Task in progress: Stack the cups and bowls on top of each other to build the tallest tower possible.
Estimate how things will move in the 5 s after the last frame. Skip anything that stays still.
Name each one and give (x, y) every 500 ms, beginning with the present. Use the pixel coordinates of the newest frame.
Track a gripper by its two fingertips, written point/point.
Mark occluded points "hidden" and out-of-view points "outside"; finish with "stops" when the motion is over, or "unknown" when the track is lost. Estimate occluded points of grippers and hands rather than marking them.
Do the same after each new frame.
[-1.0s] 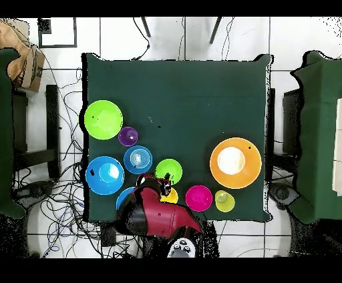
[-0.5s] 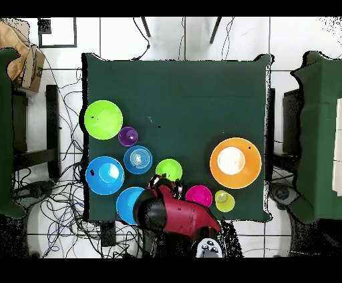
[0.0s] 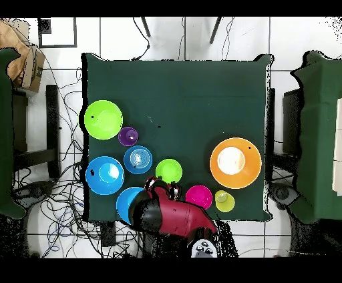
small green bowl: (169, 172) (169, 172) (169, 172) (169, 172) (169, 172) (169, 172) (168, 171) (169, 170) (169, 168) (170, 166) (173, 163)
gripper: (163, 178)/(173, 181) (159, 178)/(169, 181) (157, 178)/(167, 182) (153, 180)/(163, 183) (150, 181)/(160, 184) (153, 183)/(163, 186) (159, 175)/(169, 177) (165, 165)/(174, 168) (165, 164)/(174, 166) (166, 162)/(175, 164) (168, 160)/(177, 162)

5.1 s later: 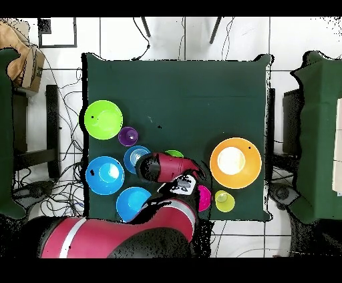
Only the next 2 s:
small green bowl: (173, 163) (177, 158) (180, 154) (182, 152) (183, 151)
gripper: (168, 159)/(177, 162) (172, 155)/(181, 157) (175, 151)/(184, 154) (178, 148)/(187, 150) (179, 147)/(188, 149)

